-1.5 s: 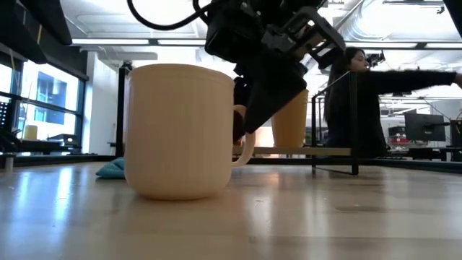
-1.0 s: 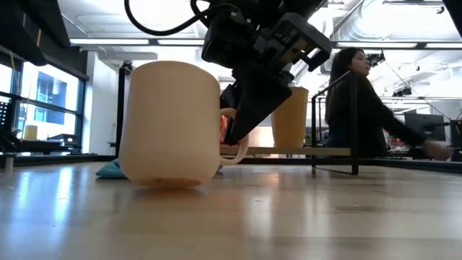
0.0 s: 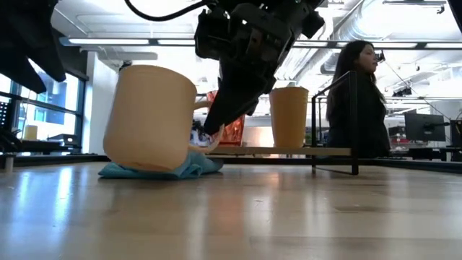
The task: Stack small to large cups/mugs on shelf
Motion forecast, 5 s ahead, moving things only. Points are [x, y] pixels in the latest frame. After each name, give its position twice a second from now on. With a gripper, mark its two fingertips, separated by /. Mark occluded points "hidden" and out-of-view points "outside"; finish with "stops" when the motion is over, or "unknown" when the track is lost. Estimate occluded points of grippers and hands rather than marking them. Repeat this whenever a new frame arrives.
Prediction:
cream mug with handle: [154, 119] [154, 124] [154, 130] [154, 135] [152, 135] [151, 134] stops
robot's left gripper: [54, 90]/[72, 80] [62, 85]/[80, 71] [75, 76]/[93, 59] [75, 75]/[93, 58] [70, 78]/[87, 62] [83, 48]/[100, 21] [153, 3]/outside outside [234, 26]/[230, 3] [229, 49]/[217, 37] [223, 94]/[207, 91]
robot's right gripper: [208, 127]/[208, 128] [213, 125]/[212, 129] [211, 109]/[208, 121] [221, 87]/[213, 112] [197, 29]/[188, 69] outside outside outside outside outside outside

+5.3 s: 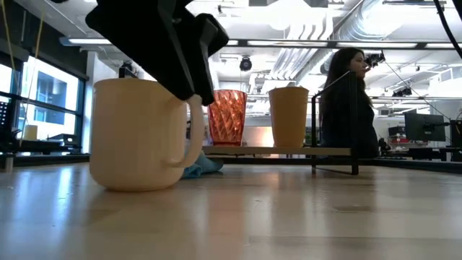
cream mug with handle: [143, 134] [133, 134] [148, 135] stops
robot's left gripper: [216, 98]/[199, 93] [175, 95]/[147, 86] [134, 96]/[103, 84] [194, 10]/outside outside outside [116, 22]/[127, 3] [107, 46]/[117, 25] [92, 64]/[102, 42] [97, 100]/[108, 83] [110, 105]/[123, 91]

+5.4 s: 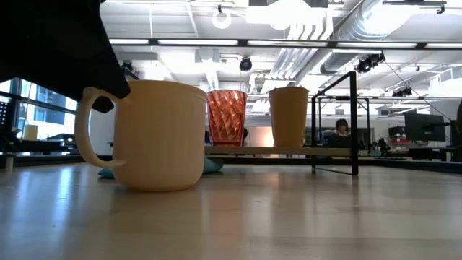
cream mug with handle: [152, 135] [169, 126] [186, 118] [198, 110] [193, 105] [187, 100] [183, 94] [184, 87] [186, 82] [188, 77] [178, 81]
robot's left gripper: [122, 105]/[137, 93] [123, 109]/[134, 100] [135, 103]/[139, 100] [181, 79]/[186, 77] [179, 67]/[184, 66] [175, 74]/[179, 73] [174, 76]/[178, 75] [177, 63]/[182, 62] [182, 53]/[186, 52] [184, 59]/[187, 58] [175, 63]/[179, 62]

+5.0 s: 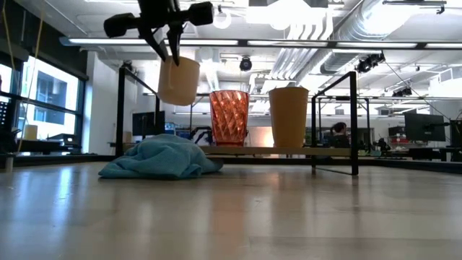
cream mug with handle: [178, 81] [182, 85] [181, 94] [180, 98] [182, 104] [185, 112] [184, 115] [180, 117] [178, 118] [177, 120] [176, 122]
robot's left gripper: [175, 63]/[179, 62] [180, 67]/[184, 66] [180, 76]/[184, 75] [181, 79]/[185, 79] [184, 82]/[188, 82] [189, 94]/[193, 93] [187, 99]/[191, 98] [181, 98]/[185, 98] [181, 101]/[185, 101] stops

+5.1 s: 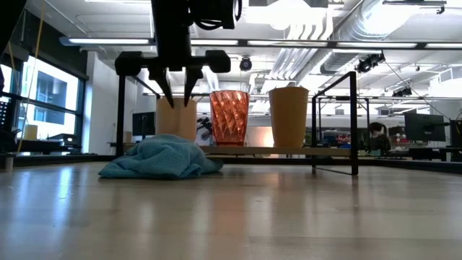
robot's left gripper: [178, 103]/[188, 103] [182, 104]/[189, 104] [176, 103]/[187, 103] [173, 98]/[185, 97] [173, 59]/[184, 56] outside outside outside outside outside outside

